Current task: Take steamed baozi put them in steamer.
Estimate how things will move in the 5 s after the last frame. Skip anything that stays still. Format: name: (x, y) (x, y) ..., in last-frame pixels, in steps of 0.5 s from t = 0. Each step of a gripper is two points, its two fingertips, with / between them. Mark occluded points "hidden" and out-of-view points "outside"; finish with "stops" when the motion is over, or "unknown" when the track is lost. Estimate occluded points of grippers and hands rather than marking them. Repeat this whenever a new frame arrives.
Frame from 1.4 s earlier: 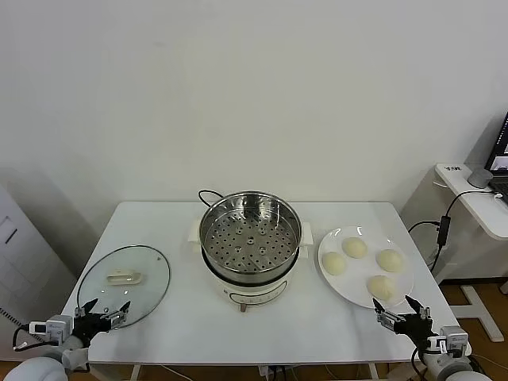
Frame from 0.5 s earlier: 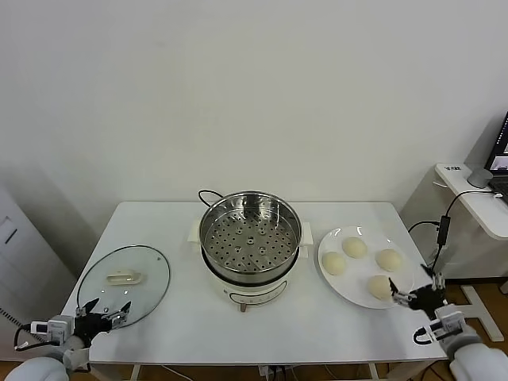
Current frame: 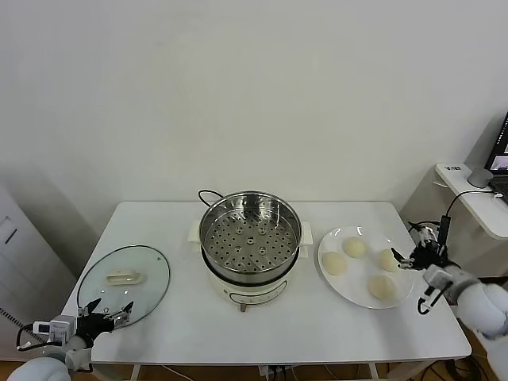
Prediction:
white steamed baozi: (355, 248) (355, 248) (355, 248) (355, 248) (355, 248) (346, 228) (335, 204) (307, 187) (263, 186) (258, 202) (253, 219)
robot's left gripper: (100, 301)/(131, 303) (103, 299)/(134, 301) (105, 297)/(136, 300) (106, 297)/(137, 299) (107, 297)/(137, 300) (107, 298)/(138, 300) (108, 297)/(139, 300) (110, 297)/(141, 300) stops
robot's right gripper: (406, 222)/(392, 247) (379, 221)/(377, 248) (363, 229)/(369, 255) (356, 232)/(364, 257) (354, 238)/(361, 258) (355, 240)/(359, 254) (341, 206)/(347, 219) (287, 172)/(298, 184) (250, 188)/(266, 195) (247, 207)/(263, 210) (246, 222)/(262, 224)

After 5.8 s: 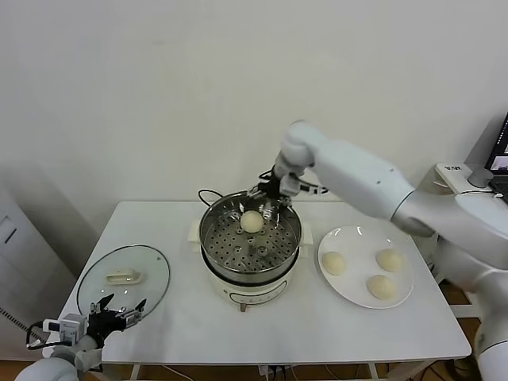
white steamed baozi: (333, 263) (333, 263) (333, 263) (333, 263) (333, 263) (333, 262) (336, 248) (326, 215) (290, 201) (255, 214) (227, 227)
robot's right gripper: (258, 203)/(285, 213) (308, 196)/(331, 216) (335, 217)/(349, 242) (338, 242)/(349, 266) (337, 253)/(345, 276) (335, 259)/(339, 273) (341, 243)/(346, 257) (331, 201)/(335, 216) (283, 194)/(285, 209) (248, 211)/(248, 226) (236, 225)/(235, 240)

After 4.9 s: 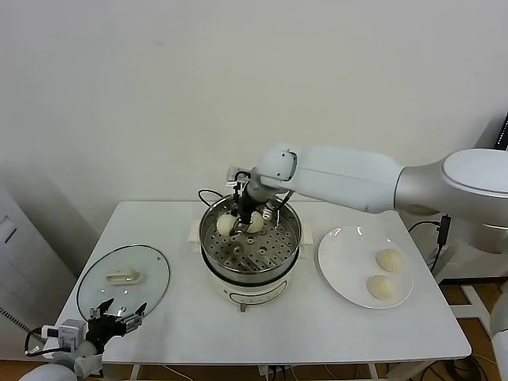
white steamed baozi: (227, 225) (226, 233) stops
white steamed baozi: (381, 287) (381, 287) (381, 287) (381, 287) (381, 287) (381, 287) (381, 287) (381, 287) (385, 289) (367, 245) (299, 214)
robot's right gripper: (236, 223)/(235, 238) (235, 228)/(233, 247) (242, 216)/(240, 242) (314, 203)/(319, 230) (368, 228)/(378, 255) (379, 253)/(393, 280) (377, 268)/(390, 295) (379, 276)/(389, 297) (384, 282)/(390, 295) (361, 233)/(368, 245) (291, 202)/(303, 212)

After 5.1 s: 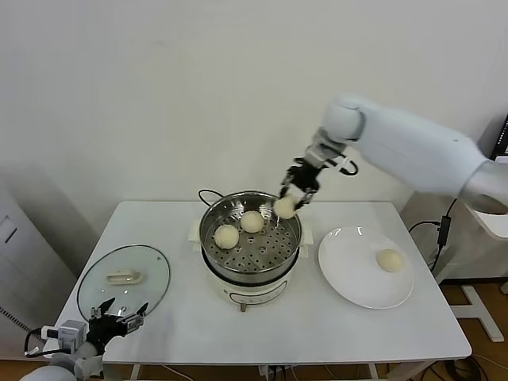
white steamed baozi: (285, 207) (253, 240) (250, 255) (252, 260) stops
robot's right gripper: (277, 206)/(289, 215) (247, 240)/(262, 243) (242, 260)/(258, 259) (240, 264)/(267, 262) (253, 223)/(283, 228) (324, 192)/(349, 210) (382, 212)/(400, 235) (392, 237)/(408, 261) (390, 245)/(402, 269) (388, 252)/(396, 270) (391, 252)/(396, 264)

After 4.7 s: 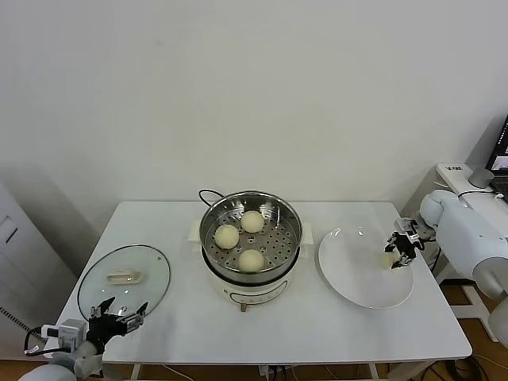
white steamed baozi: (391, 260) (391, 247) (363, 214) (333, 221) (303, 227) (279, 236) (278, 241) stops
robot's left gripper: (114, 300)/(145, 304) (113, 300)/(144, 304) (113, 299)/(145, 303) (113, 298)/(145, 302) (113, 298)/(145, 302) (113, 298)/(145, 302) (113, 298)/(145, 302) (114, 294)/(146, 298) (115, 288)/(147, 291) (114, 285)/(146, 289) (98, 276)/(131, 286)
robot's right gripper: (389, 256)/(395, 268) (390, 241)/(396, 253) (359, 210)/(363, 223) (308, 203)/(310, 216) (286, 216)/(286, 229) (284, 231)/(283, 245) (283, 226)/(281, 252) (290, 189)/(282, 213) (329, 158)/(309, 176) (380, 182)/(353, 189) (399, 228)/(372, 230)

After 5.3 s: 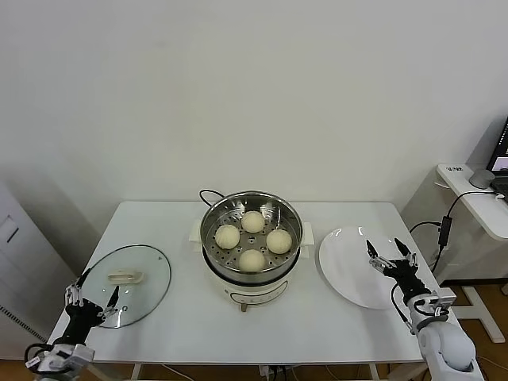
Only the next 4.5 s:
glass lid with cream handle: (124, 286) (124, 286) (124, 286) (124, 286) (124, 285) (122, 283) (115, 270) (128, 238) (169, 220) (211, 218)
robot's left gripper: (88, 272)/(117, 287) (96, 270)/(111, 288) (109, 267)/(115, 285) (113, 261)/(117, 278) (118, 254)/(122, 271) (121, 259)/(123, 266) (114, 252)/(114, 253) (111, 213)/(112, 214) (163, 196)/(164, 197) (208, 194)/(208, 196)
robot's right gripper: (399, 241)/(372, 241) (397, 250)/(370, 250) (393, 255)/(366, 255) (388, 256)/(362, 256) (390, 258)/(364, 257) (391, 254)/(365, 253) stops

